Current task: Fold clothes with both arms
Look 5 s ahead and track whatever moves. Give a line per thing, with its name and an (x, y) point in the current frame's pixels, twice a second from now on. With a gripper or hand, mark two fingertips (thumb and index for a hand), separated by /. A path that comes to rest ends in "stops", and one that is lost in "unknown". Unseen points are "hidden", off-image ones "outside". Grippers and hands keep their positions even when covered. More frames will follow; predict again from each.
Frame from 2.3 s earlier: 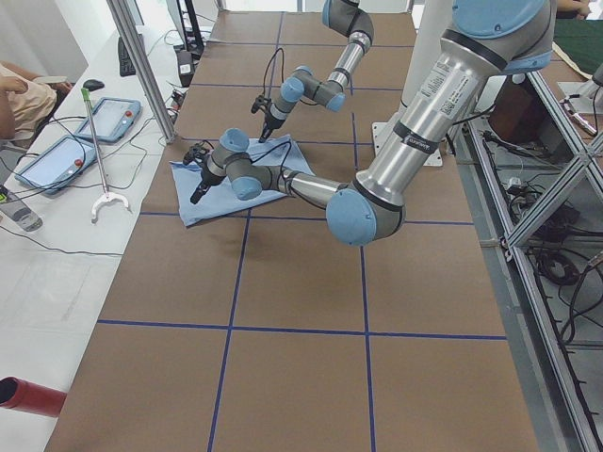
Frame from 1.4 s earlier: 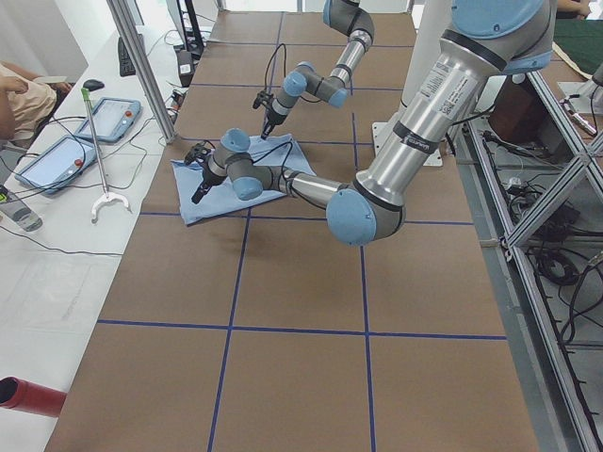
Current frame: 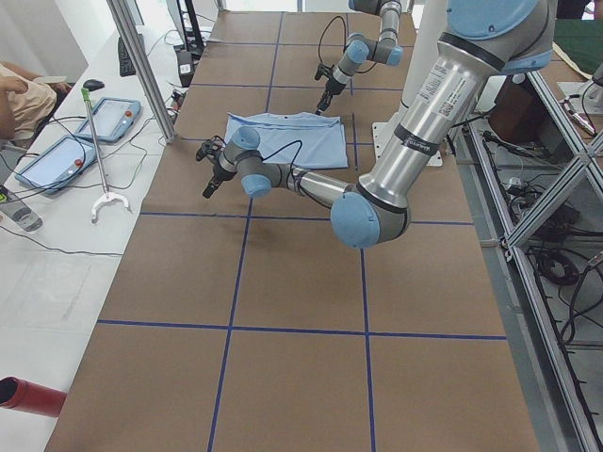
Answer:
robot's right gripper: (318, 115)/(319, 109) (334, 121)/(333, 110) (337, 122)/(335, 116) (336, 121)/(334, 117) (339, 122)/(337, 119) (338, 120)/(338, 120) (334, 114)/(334, 114) (337, 107)/(337, 107) (343, 109)/(343, 109) (344, 111)/(344, 107) (329, 116)/(326, 104)

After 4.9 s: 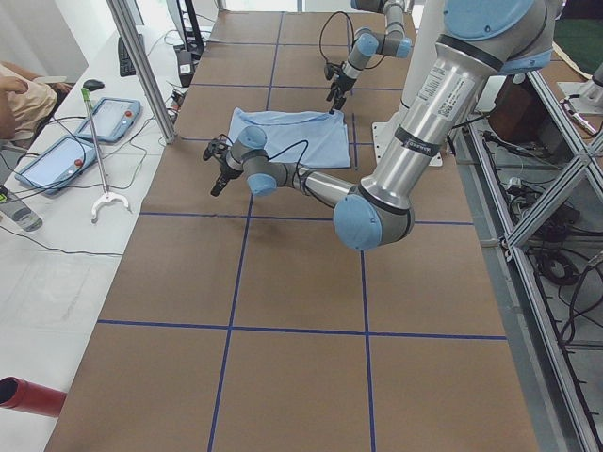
human hand on the left: outside outside outside outside outside outside outside (47, 53)/(52, 56) (28, 59)/(29, 67) (40, 70)/(36, 81) (45, 71)/(41, 81)
human hand on the right: (23, 82)/(25, 89) (23, 82)/(25, 89) (23, 82)/(25, 89) (23, 82)/(25, 89) (22, 82)/(25, 89) (22, 82)/(25, 89) (24, 77)/(27, 84) (29, 69)/(34, 74) (43, 57)/(48, 62) (69, 50)/(74, 55) (75, 55)/(80, 59)
robot's right gripper: (333, 114)/(330, 103) (320, 120)/(317, 107) (321, 119)/(318, 104) (321, 118)/(318, 102) (320, 112)/(317, 95) (320, 106)/(318, 90) (317, 116)/(315, 100) (315, 122)/(313, 109) (314, 120)/(313, 115) (314, 117)/(314, 117) (315, 111)/(315, 111)

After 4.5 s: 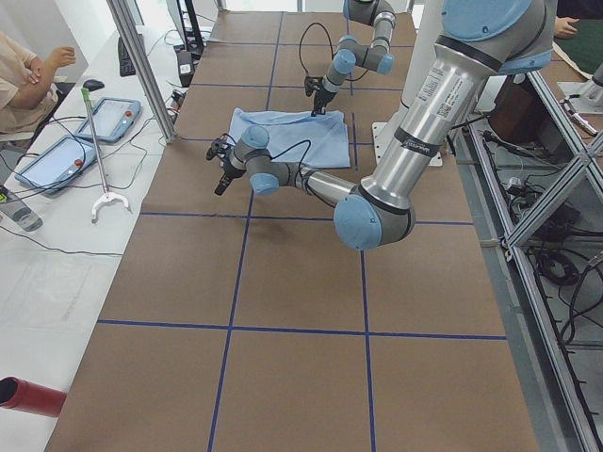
human hand on the left: (40, 70)/(36, 81) (45, 71)/(41, 81) (50, 73)/(47, 81) (51, 73)/(48, 81) (51, 73)/(50, 80) (52, 72)/(55, 78) stops
human hand on the right: (69, 50)/(74, 55) (75, 55)/(80, 59) (81, 59)/(86, 64) stops
robot's left gripper: (218, 193)/(228, 176) (218, 193)/(228, 177) (218, 194)/(229, 177) (224, 191)/(234, 173) (269, 180)/(276, 159) (321, 168)/(322, 146) (342, 165)/(339, 148) (346, 163)/(342, 146) stops
robot's right gripper: (314, 117)/(314, 117) (315, 111)/(315, 111) (319, 111)/(319, 109) (320, 107)/(321, 95) (325, 97)/(329, 90) (326, 92)/(332, 90) stops

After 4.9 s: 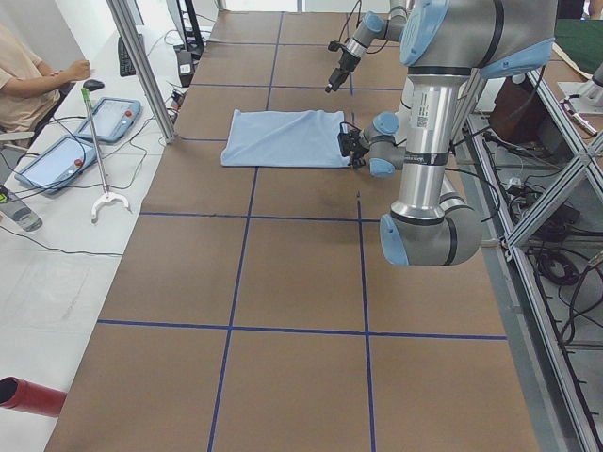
robot's right gripper: (327, 93)/(334, 92) (327, 94)/(334, 92) (327, 94)/(334, 93) (327, 94)/(334, 93) (327, 95)/(334, 93) (327, 95)/(334, 93) (327, 95)/(334, 93) (329, 99)/(337, 98) (337, 109)/(346, 108) (339, 119)/(349, 117) (338, 121)/(348, 119)

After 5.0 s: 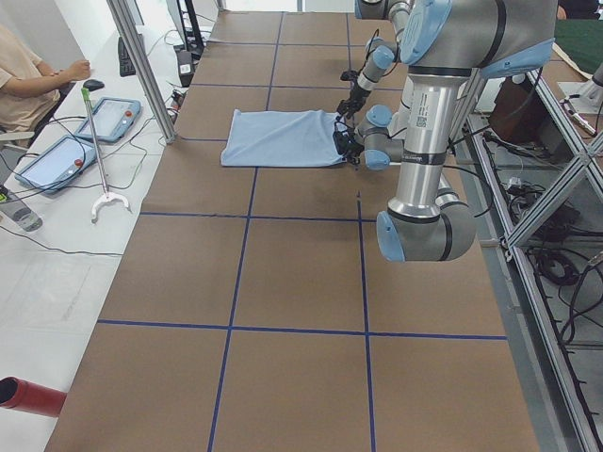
light blue garment: (285, 139) (285, 139) (285, 139) (285, 139) (285, 139) (285, 139) (292, 139) (301, 139) (308, 140) (307, 142) (306, 144)
robot's left gripper: (344, 159)/(344, 158) (344, 159)/(344, 158) (344, 159)/(344, 158) (344, 159)/(344, 158) (344, 159)/(344, 158) (344, 159)/(344, 158) (344, 156)/(344, 155) (351, 134)/(350, 133) (362, 112)/(362, 111) (349, 117)/(349, 116) (318, 130)/(318, 129)
robot's right gripper: (338, 121)/(347, 119) (336, 122)/(345, 120) (337, 124)/(347, 122) (338, 126)/(348, 123) (338, 127)/(347, 124) (340, 127)/(344, 126) (340, 124)/(341, 124) (346, 109)/(346, 109) (363, 84)/(363, 84) (348, 89)/(348, 89) (321, 103)/(322, 103)

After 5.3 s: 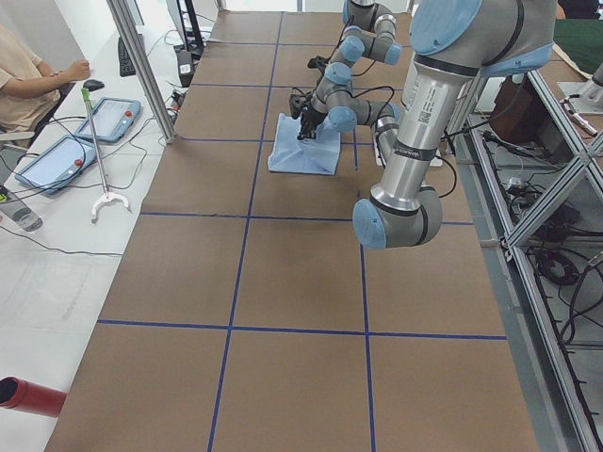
robot's left gripper: (302, 138)/(302, 137) (281, 151)/(281, 150) (274, 158)/(274, 157) (269, 160)/(269, 159) (264, 159)/(266, 142) (263, 157)/(267, 138) (263, 157)/(267, 138) (264, 158)/(267, 139) (264, 158)/(268, 140) (266, 165)/(269, 148) (274, 169)/(278, 152)
robot's right gripper: (309, 110)/(310, 109) (299, 116)/(299, 115) (289, 121)/(289, 121) (285, 120)/(287, 119) (287, 121)/(296, 113) (296, 133)/(301, 121) (288, 132)/(293, 118) (263, 115)/(269, 101) (257, 111)/(263, 98) (268, 112)/(273, 100) (269, 112)/(274, 100)

